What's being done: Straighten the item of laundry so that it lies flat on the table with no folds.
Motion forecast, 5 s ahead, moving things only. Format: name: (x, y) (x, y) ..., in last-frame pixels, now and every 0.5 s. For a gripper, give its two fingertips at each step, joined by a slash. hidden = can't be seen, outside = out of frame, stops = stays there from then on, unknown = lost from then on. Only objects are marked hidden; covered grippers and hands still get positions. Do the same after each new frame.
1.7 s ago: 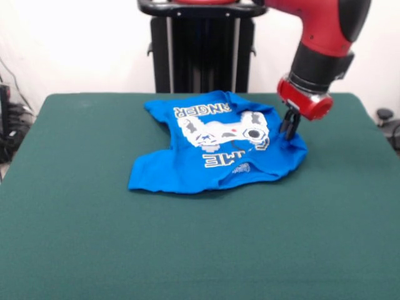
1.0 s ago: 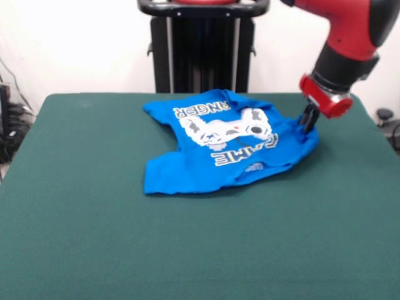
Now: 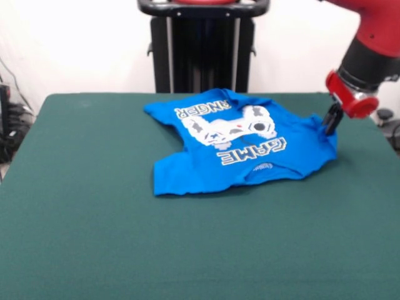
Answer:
blue printed t-shirt: (238, 141) (251, 141) (264, 144) (267, 148) stops
gripper: (326, 131)/(326, 131) (344, 120)/(344, 120) (362, 122)/(361, 120) (369, 131)/(359, 117) (356, 146)/(346, 133) (306, 160)/(297, 148) (232, 138)/(228, 127) (204, 128)/(201, 118) (211, 149)/(205, 140) (213, 152)/(203, 144) (197, 150)/(187, 143)

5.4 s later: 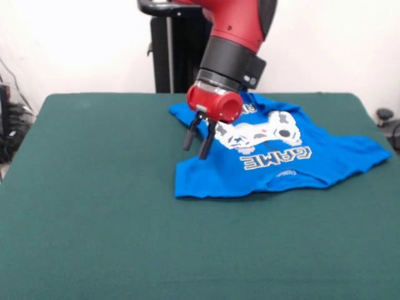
gripper: (199, 158)/(188, 151) (201, 172)/(188, 167) (203, 182)/(190, 176) (201, 186)/(189, 179) (188, 173)/(188, 173) (174, 158)/(174, 158) (168, 163)/(166, 161) (180, 165)/(169, 154) (202, 163)/(188, 153) (201, 180)/(186, 170) (201, 195)/(185, 186)

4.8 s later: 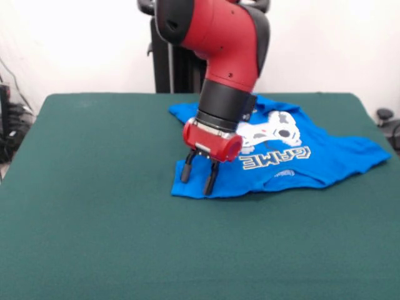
blue printed t-shirt: (266, 147) (263, 149) (261, 149) (261, 149) (260, 149) (251, 152) (229, 161) (207, 175) (201, 186) (182, 198) (167, 212)
gripper: (203, 193)/(188, 184) (182, 197)/(174, 191) (175, 193)/(175, 193) (176, 193)/(176, 193) (174, 192)/(174, 192) (163, 185)/(163, 185) (119, 178)/(119, 178) (101, 198)/(101, 198) (107, 209)/(107, 209) (70, 201)/(70, 201) (44, 199)/(38, 193)

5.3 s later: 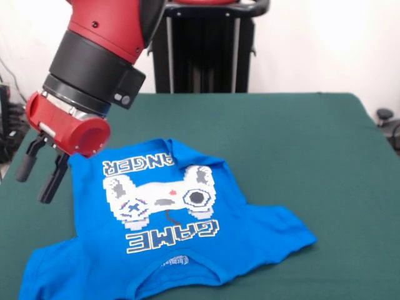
gripper: (41, 201)/(25, 185) (41, 194)/(25, 178) (55, 186)/(42, 172) (80, 191)/(69, 177) (115, 192)/(103, 179) (153, 195)/(140, 182) (166, 185)/(154, 173) (170, 174)/(159, 161) (178, 165)/(167, 153) (188, 155)/(178, 142) (191, 147)/(182, 134)

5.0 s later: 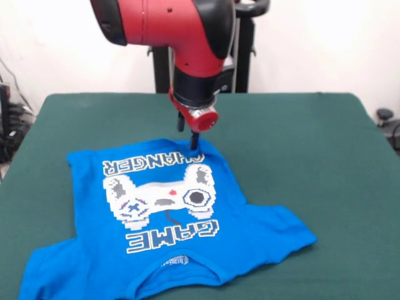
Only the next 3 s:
gripper: (191, 147)/(182, 134) (211, 140)/(204, 126) (225, 133)/(217, 119) (233, 128)/(225, 114) (239, 126)/(229, 112) (241, 125)/(230, 111) (245, 130)/(231, 117)

